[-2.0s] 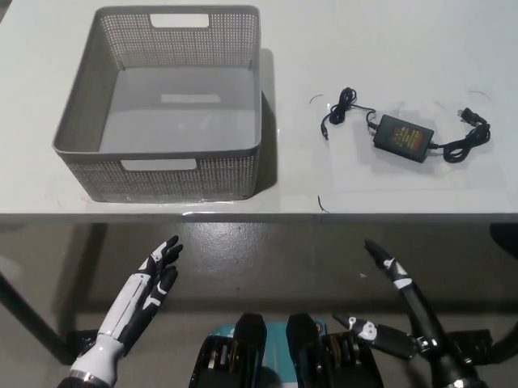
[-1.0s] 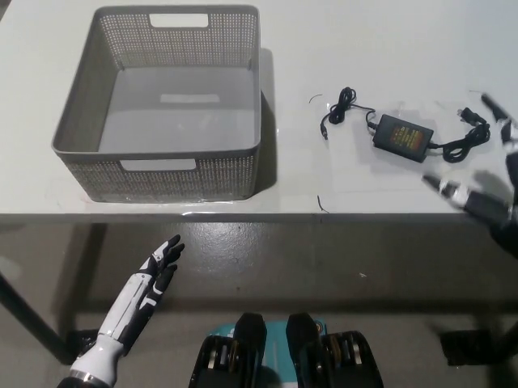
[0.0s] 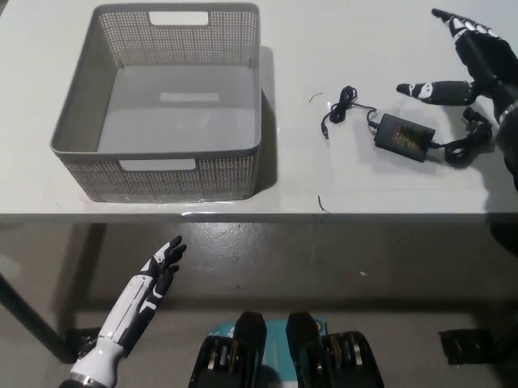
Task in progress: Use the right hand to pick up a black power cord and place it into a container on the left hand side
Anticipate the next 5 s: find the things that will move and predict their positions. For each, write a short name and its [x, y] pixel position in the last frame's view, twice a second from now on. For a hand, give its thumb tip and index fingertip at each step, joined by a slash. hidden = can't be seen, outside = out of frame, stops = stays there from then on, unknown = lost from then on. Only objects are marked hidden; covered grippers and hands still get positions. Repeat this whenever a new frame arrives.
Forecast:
black power adapter with cord: [404, 136] [404, 136] [404, 136] [403, 135] [402, 132] [407, 127] [412, 119] [415, 96] [414, 56] hidden hidden
left robot hand: [171, 272]/[180, 237] [168, 288]/[178, 251] [168, 287]/[178, 250] [168, 286]/[178, 248] [168, 282]/[178, 245] [168, 280]/[178, 242] [168, 275]/[180, 236] stops
right robot hand: [397, 88]/[432, 11] [388, 123]/[414, 60] [384, 149]/[399, 95] [370, 161]/[391, 110] [371, 159]/[393, 110] [384, 155]/[405, 111] [402, 139]/[417, 101] [398, 111]/[414, 67] [401, 42]/[418, 14] [366, 0]/[382, 0] [252, 0]/[265, 0]

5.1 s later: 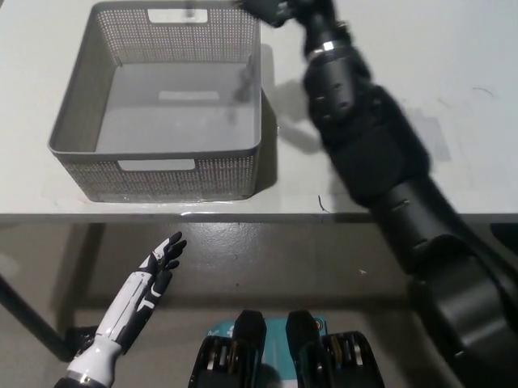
black power adapter with cord: hidden [172, 20] [170, 72] [176, 138] [165, 145] stops
left robot hand: [169, 272]/[180, 233] [172, 267]/[183, 229] [176, 262]/[186, 224] [180, 255]/[191, 217] [183, 254]/[193, 217] [185, 255]/[194, 219] [186, 257]/[196, 220] [186, 259]/[197, 221] [183, 281]/[197, 243] [177, 305]/[192, 268] [173, 321]/[188, 284]
right robot hand: [229, 0]/[241, 0] [152, 23]/[162, 5] [157, 88]/[165, 32] [152, 104]/[177, 47] [140, 89]/[175, 30] [150, 15]/[213, 0] [230, 70]/[296, 39] [321, 187]/[364, 103] [325, 310]/[352, 233] [329, 340]/[354, 265] [328, 347]/[351, 273]

